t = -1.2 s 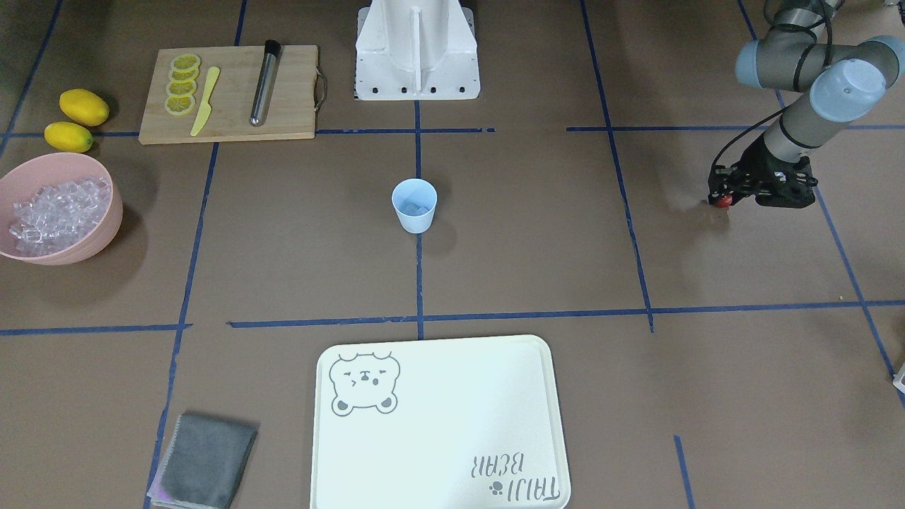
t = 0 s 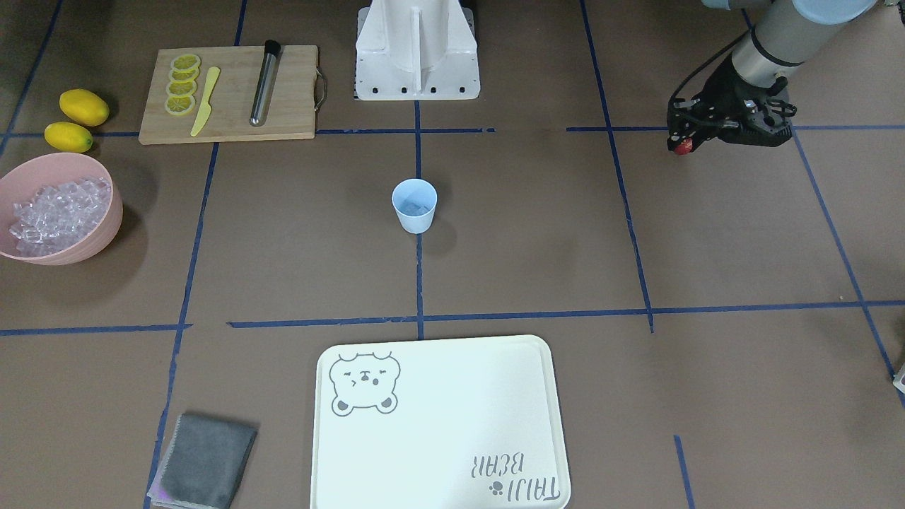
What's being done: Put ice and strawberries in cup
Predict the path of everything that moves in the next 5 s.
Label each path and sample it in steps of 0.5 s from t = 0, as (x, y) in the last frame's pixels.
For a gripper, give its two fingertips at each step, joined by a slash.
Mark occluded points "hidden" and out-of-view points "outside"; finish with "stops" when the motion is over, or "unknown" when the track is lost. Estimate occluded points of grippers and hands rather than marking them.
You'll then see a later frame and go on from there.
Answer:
red strawberry: (683, 147) (615, 138) (541, 143) (482, 163) (428, 188) (420, 200) (420, 210) stops
black robot gripper: (677, 146)/(692, 148) (608, 138)/(624, 141) (534, 144)/(550, 146) (475, 165)/(491, 166) (419, 190)/(436, 190) (408, 194)/(429, 194) (403, 194)/(430, 194) (512, 211)/(538, 213) (597, 225)/(622, 228) outside outside

